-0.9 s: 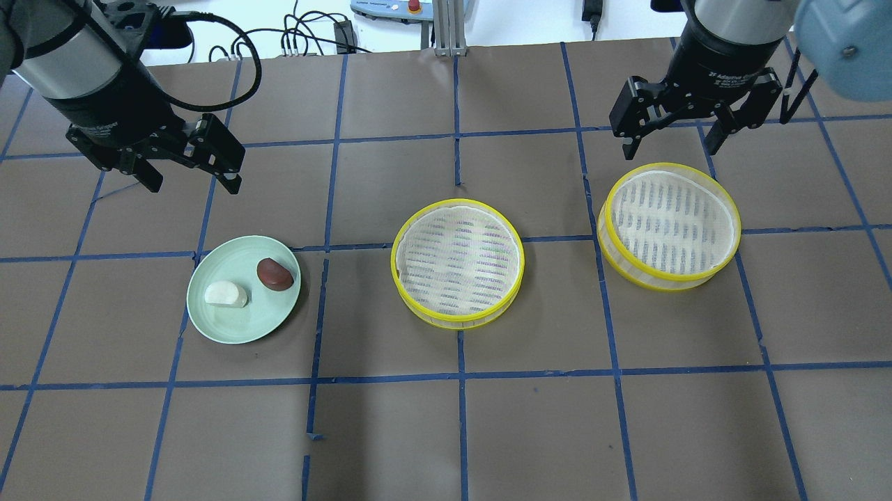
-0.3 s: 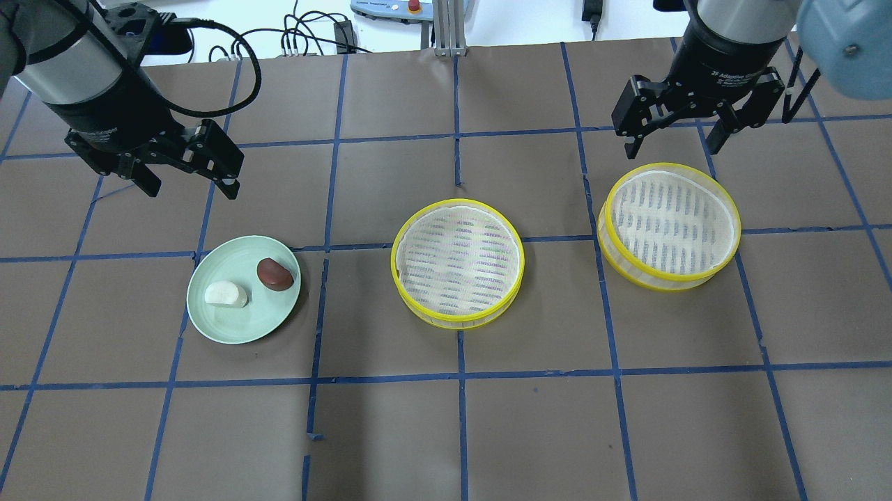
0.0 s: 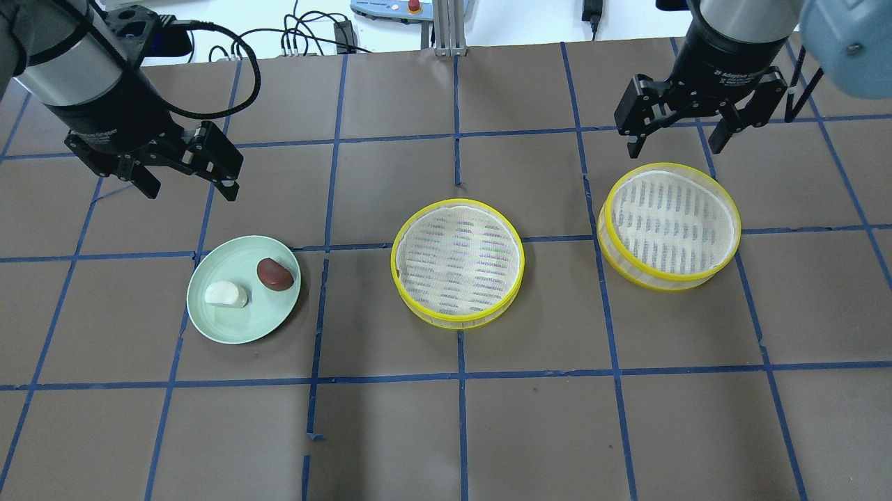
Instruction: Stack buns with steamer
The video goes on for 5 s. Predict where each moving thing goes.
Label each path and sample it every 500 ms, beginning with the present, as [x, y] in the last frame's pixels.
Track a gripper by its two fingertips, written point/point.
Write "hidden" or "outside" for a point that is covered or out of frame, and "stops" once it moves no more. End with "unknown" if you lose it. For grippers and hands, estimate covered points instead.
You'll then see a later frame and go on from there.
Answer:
white bun: [226, 294] [226, 294] [226, 294] [226, 294] [242, 283] [270, 265] [299, 246] [450, 251] [478, 248] hidden hidden
yellow-rimmed steamer basket: [669, 227] [669, 227] [669, 227] [666, 227] [668, 225] [675, 221] [681, 217] [663, 215] [595, 206] [515, 210] [463, 234]
robot's left gripper: [170, 203]/[239, 205] [212, 230]/[269, 237] [200, 256]/[253, 262] [202, 281]/[250, 284] [213, 294]/[231, 296] [218, 262]/[223, 262] [344, 240]/[348, 238] [440, 248]/[461, 237] [405, 234]/[454, 217] [281, 217]/[331, 216] [243, 251]/[288, 253]
robot's right gripper: [656, 150]/[731, 147] [746, 168]/[814, 164] [728, 195]/[781, 189] [706, 219]/[743, 215] [721, 221]/[726, 221] [738, 205]/[742, 205] [742, 203]/[747, 202] [727, 203]/[732, 202] [662, 198]/[667, 198] [581, 202]/[586, 202] [530, 229]/[536, 229]

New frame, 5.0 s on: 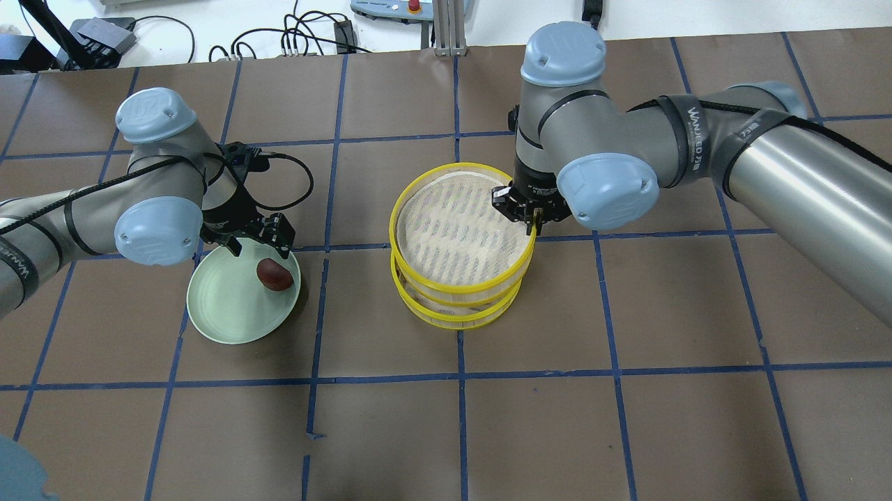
brown bun: [275, 274] [274, 273] [272, 266] [292, 243] [325, 221] [387, 213] [417, 225] [422, 232] stops
robot's left gripper: [243, 251]/[288, 253] [255, 263]/[289, 264] [266, 254]/[272, 254] [270, 236]/[272, 236] [321, 202]/[323, 202] [393, 201]/[396, 200] [422, 208]/[443, 201] [323, 187]/[382, 185] [237, 179]/[301, 175] [209, 174]/[277, 173] [188, 192]/[260, 193]
robot's right gripper: [530, 229]/[536, 229] [527, 240]/[532, 240] [523, 241]/[529, 241] [523, 243]/[528, 243] [512, 241]/[542, 241] [533, 196]/[596, 199] [597, 163]/[674, 170] [602, 170]/[679, 172] [601, 170]/[677, 172] [599, 154]/[675, 155] [600, 153]/[676, 154]

